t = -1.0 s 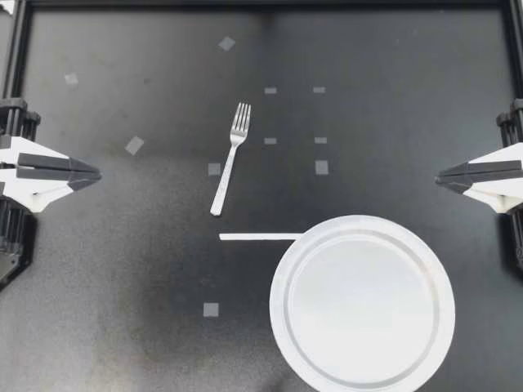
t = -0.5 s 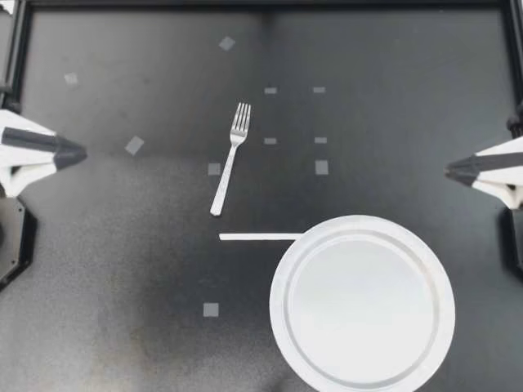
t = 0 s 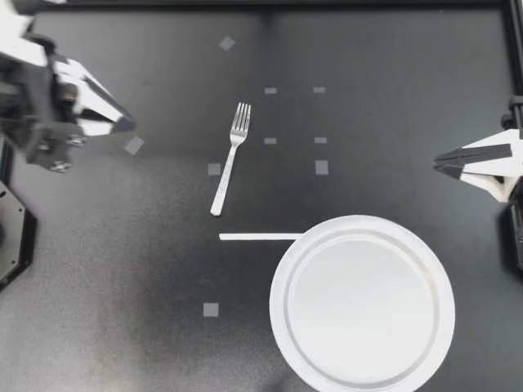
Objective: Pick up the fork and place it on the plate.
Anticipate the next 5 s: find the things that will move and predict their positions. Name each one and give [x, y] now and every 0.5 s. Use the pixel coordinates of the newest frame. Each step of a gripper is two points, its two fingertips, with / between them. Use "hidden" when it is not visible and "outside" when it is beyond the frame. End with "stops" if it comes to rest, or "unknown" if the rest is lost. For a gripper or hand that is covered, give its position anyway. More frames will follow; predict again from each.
silver fork: [231, 157] [231, 157] [231, 157] [231, 157] [231, 157] [231, 157] [233, 157] [234, 154] [259, 143] [313, 124] [315, 105]
robot's left gripper: [130, 121]/[131, 123] [167, 109]/[195, 137] [204, 137]/[231, 158] [222, 143]/[249, 160] [227, 149]/[252, 166] [226, 152]/[251, 169] [226, 153]/[249, 169] [238, 155]/[240, 157] [248, 129]/[250, 131] [322, 128]/[323, 132] [303, 98]/[303, 103]
robot's right gripper: [444, 161]/[444, 161] [450, 164]/[450, 164] [450, 169]/[450, 169] [456, 169]/[456, 169] [454, 173]/[454, 173] [454, 175]/[454, 175] [453, 176]/[453, 176] [453, 178]/[453, 178] [454, 175]/[454, 175] [448, 176]/[446, 149] [381, 189]/[377, 136]

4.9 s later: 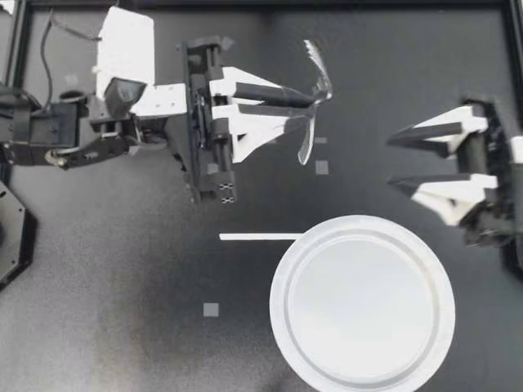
silver fork: [315, 102] [317, 118] [322, 122] [328, 125] [330, 126] [338, 119] [391, 128] [414, 229] [424, 231] [424, 244] [421, 241]
robot's left gripper: [307, 102]/[308, 107] [310, 120]/[311, 125] [322, 125]/[322, 130] [322, 127]/[323, 132] [320, 116]/[324, 148] [307, 101]/[318, 183] [244, 112]/[250, 190] [242, 117]/[248, 193] [242, 120]/[248, 196] [243, 124]/[248, 198] [244, 127]/[248, 203]
robot's right gripper: [400, 184]/[396, 131] [346, 190]/[343, 139] [333, 193]/[331, 145] [332, 176]/[331, 168] [332, 176]/[332, 168] [341, 155]/[341, 147] [447, 163]/[447, 155] [473, 223]/[470, 216] [484, 206]/[481, 200] [481, 223]/[478, 217] [477, 222]/[474, 216]

